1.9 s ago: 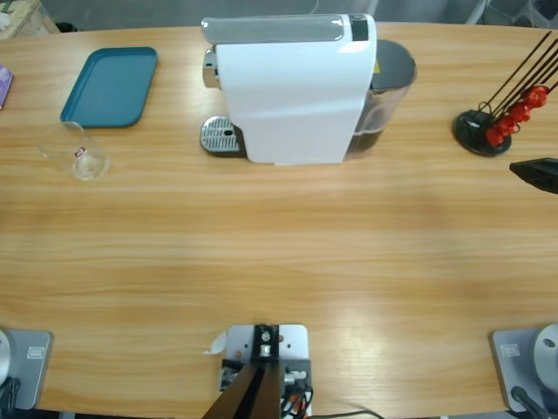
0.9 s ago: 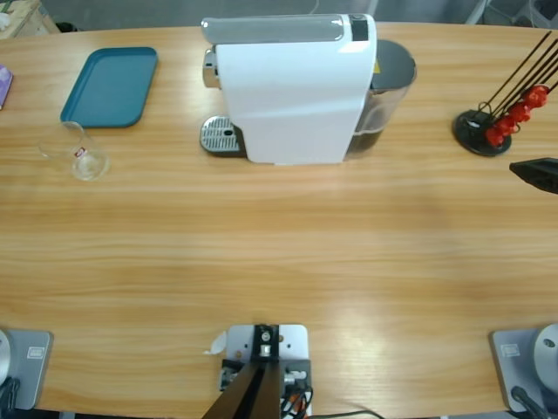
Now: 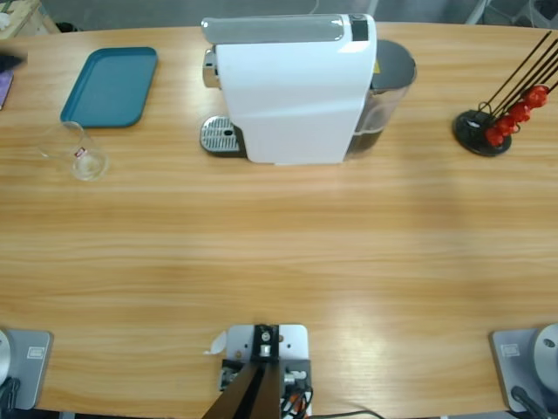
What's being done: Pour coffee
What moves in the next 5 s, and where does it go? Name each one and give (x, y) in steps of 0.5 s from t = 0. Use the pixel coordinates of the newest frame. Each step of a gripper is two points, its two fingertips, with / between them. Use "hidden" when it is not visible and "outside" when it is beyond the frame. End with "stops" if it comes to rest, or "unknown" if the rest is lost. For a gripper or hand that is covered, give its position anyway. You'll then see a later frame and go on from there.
silver coffee machine lever: (272, 30) (272, 30) (272, 30) (272, 30) (272, 30) (272, 30) (272, 30) (299, 22) (338, 10) stops
robot's left gripper: outside outside (157, 17)/outside (178, 14)/outside (183, 18)/(195, 1) (189, 24)/(192, 20) (189, 23)/(189, 23) outside outside (37, 31)/(78, 86) (24, 57)/(63, 110)
robot's right gripper: outside outside outside outside outside outside outside outside outside outside (521, 92)/outside

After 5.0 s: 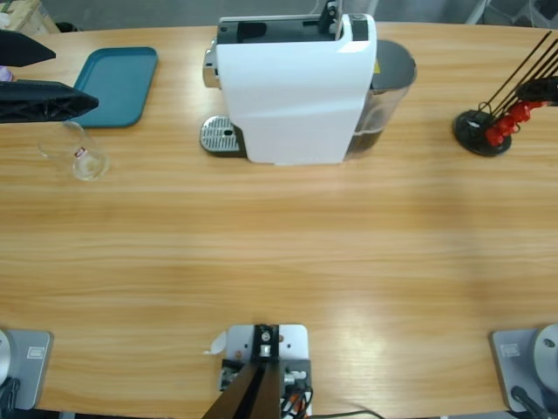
red coffee capsule: (535, 96) (535, 96) hidden hidden (533, 93) (547, 83) hidden hidden hidden (248, 4) (227, 16)
robot's left gripper: (24, 57)/(63, 110) (25, 61)/(64, 112) (26, 62)/(65, 112) (27, 65)/(67, 114) (28, 66)/(67, 115) (30, 71)/(70, 120) (36, 81)/(75, 129) (34, 86)/(73, 133) (2, 92)/(38, 143) outside outside
robot's right gripper: (521, 92)/outside (533, 95)/outside (523, 98)/(556, 99) (524, 100)/(542, 101) (531, 100)/(531, 100) (544, 95)/(544, 95) outside outside outside outside (232, 10)/(232, 10)

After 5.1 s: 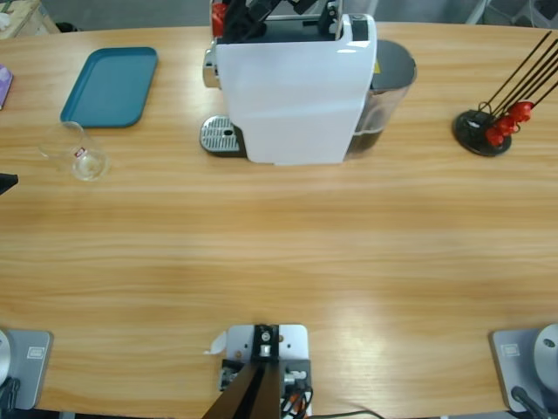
red coffee capsule: (222, 19) (234, 17) (244, 17) (246, 25) (248, 36) hidden hidden hidden hidden hidden hidden
robot's right gripper: (235, 9)/(235, 9) (245, 9)/(245, 9) (255, 7)/(255, 7) (254, 27)/outside (251, 44)/outside (214, 12)/outside (390, 45)/(411, 45) outside outside outside outside

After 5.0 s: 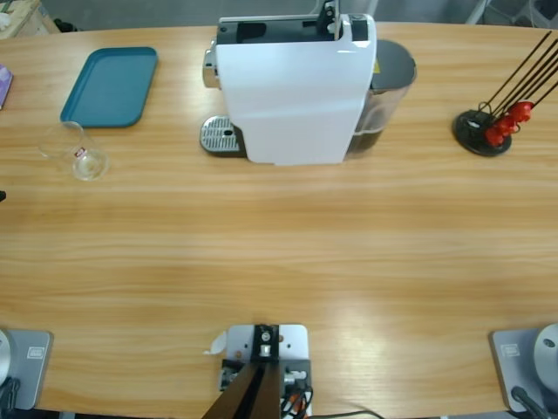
silver coffee machine lever: (336, 10) (325, 10) (314, 9) (303, 9) (271, 16) (270, 20) (271, 26) stops
robot's left gripper: outside outside outside outside outside outside outside outside outside outside outside/(40, 163)
robot's right gripper: outside outside outside outside outside outside (215, 15)/(215, 15) (177, 9)/(253, 33) outside (468, 105)/(517, 38) (479, 128)/(531, 73)

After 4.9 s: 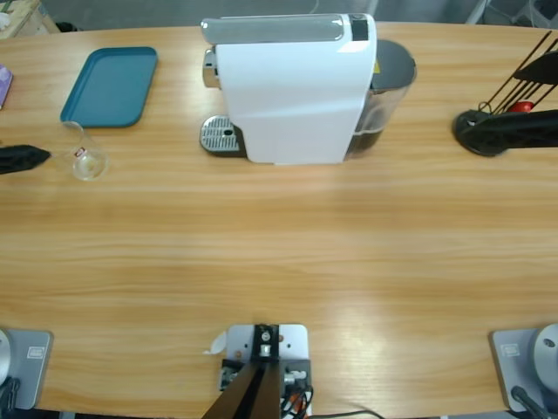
clear glass cup: (75, 151) (75, 151) (75, 150) (74, 149) (106, 130) (152, 111) (194, 101) (201, 106) (208, 112) stops
robot's left gripper: outside/(27, 161) outside/(52, 156) (32, 132)/(81, 146) (48, 140)/(74, 147) (66, 141)/(68, 142) (133, 79)/(136, 81) (187, 100)/(189, 102) (206, 100)/(209, 104) (187, 84)/(219, 117) (178, 70)/(214, 102) (144, 88)/(181, 125)
robot's right gripper: (480, 135)/(531, 77) (470, 115)/(525, 65) (457, 119)/(510, 72) (457, 113)/(510, 68) (456, 118)/(509, 74) (455, 117)/(508, 72) (456, 113)/(509, 69) (456, 113)/(509, 71) (455, 113)/(509, 70) (455, 115)/(508, 73) (456, 109)/(505, 70)

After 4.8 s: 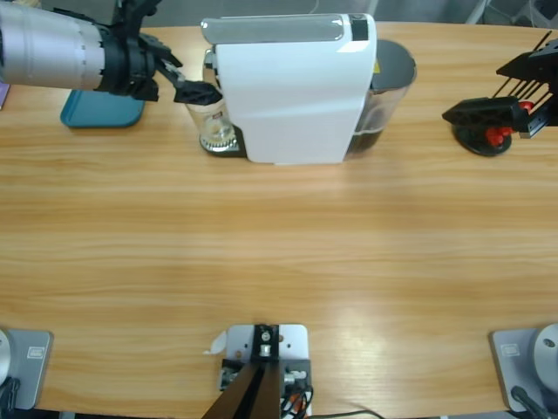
robot's left gripper: (167, 66)/(205, 99) (60, 131)/(101, 167) (10, 157)/(56, 186) (22, 166)/(68, 194) (24, 167)/(70, 195) (26, 167)/(72, 195) (29, 167)/(75, 195) (32, 167)/(77, 194) stops
robot's right gripper: (454, 115)/(508, 72) outside outside outside outside outside (366, 4)/(366, 4) outside outside outside (364, 1)/(364, 1)

